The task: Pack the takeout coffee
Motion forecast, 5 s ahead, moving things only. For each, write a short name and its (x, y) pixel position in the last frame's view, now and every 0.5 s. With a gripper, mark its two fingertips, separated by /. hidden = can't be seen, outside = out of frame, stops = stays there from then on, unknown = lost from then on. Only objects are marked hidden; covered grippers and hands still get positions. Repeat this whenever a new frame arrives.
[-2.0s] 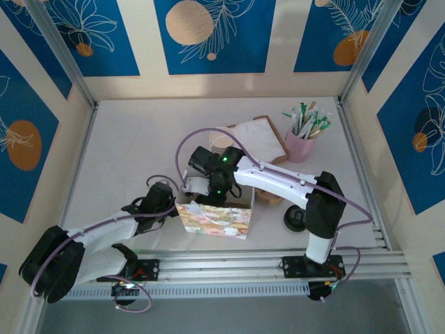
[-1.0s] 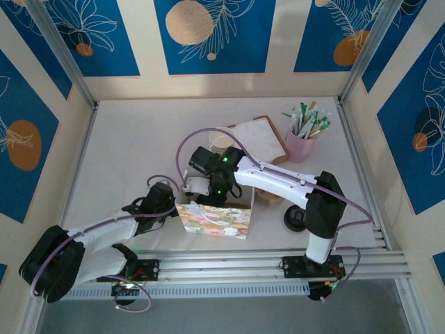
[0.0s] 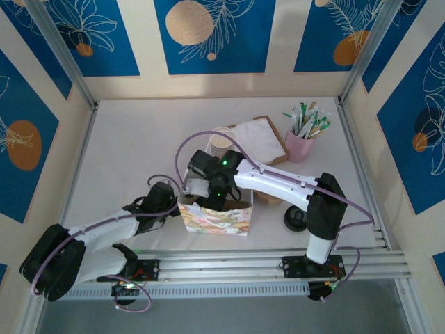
robot's right gripper: (210, 217)/(213, 192) (210, 214)/(214, 187) (208, 209)/(212, 182) (208, 208)/(212, 179) (208, 208)/(211, 181) (207, 211)/(209, 187) (209, 206)/(212, 183) (210, 203)/(213, 178) (212, 199)/(215, 174) (211, 191)/(215, 164) (213, 176)/(225, 143)

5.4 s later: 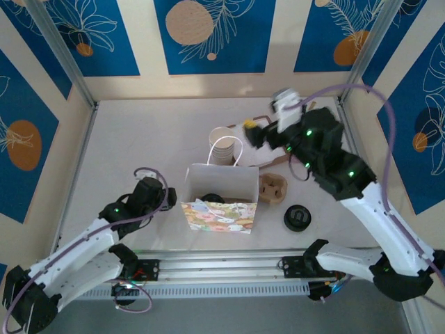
white wrapped straw: hidden (305, 130) (304, 130) (302, 125) (299, 110) (282, 133) (246, 159) (230, 195) (232, 200) stops
robot's left gripper: (155, 194)/(171, 192) (143, 187)/(162, 185) (145, 188)/(163, 186) (145, 188)/(163, 186) (146, 188)/(164, 186) (147, 187)/(165, 186) (147, 186)/(166, 185) (146, 185)/(165, 184) (146, 187)/(164, 185) (135, 185)/(154, 183) (132, 187)/(151, 185)
robot's right gripper: (248, 121)/(278, 104) (322, 110)/(335, 115) (306, 114)/(315, 118) (307, 111)/(307, 111) (320, 94)/(320, 94) (301, 121)/(301, 121) (264, 143)/(264, 142) (241, 136)/(256, 125) (261, 112)/(274, 112) (247, 130)/(258, 130) (247, 141)/(258, 141)

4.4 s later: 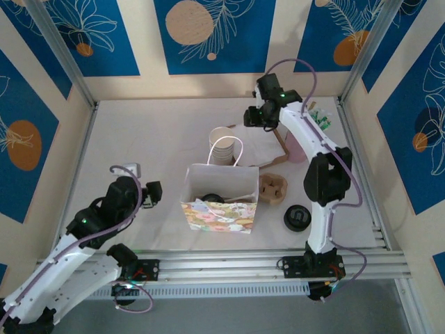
white paper napkin: (256, 142) (256, 142) (257, 138) (252, 117) (238, 110) (237, 107) (219, 134) (210, 169) (212, 179) (215, 185) (217, 186)
robot's right gripper: (248, 123)/(259, 122) (247, 138)/(258, 138) (253, 144)/(254, 144) (264, 100)/(265, 100) (238, 127)/(238, 126) (248, 107)/(248, 107) (224, 140)/(225, 139) (220, 173)/(220, 172) (223, 184)/(223, 183) (222, 192)/(222, 191) (216, 190)/(224, 181)

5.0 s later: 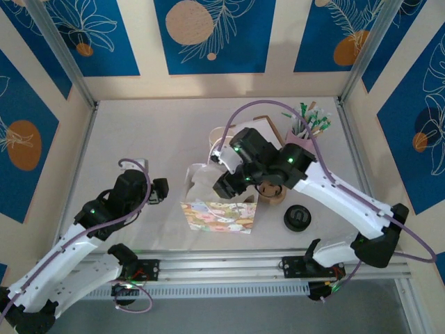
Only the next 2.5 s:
robot's left gripper: (144, 183)/(163, 181) (140, 175)/(167, 175) (118, 159)/(148, 154) (118, 165)/(144, 161) (124, 158)/(149, 157) (126, 159)/(151, 159)
robot's right gripper: (216, 189)/(224, 179) (248, 163)/(263, 149) (289, 158)/(314, 153) (300, 165)/(322, 167) (292, 160)/(312, 161) (283, 156)/(304, 156)

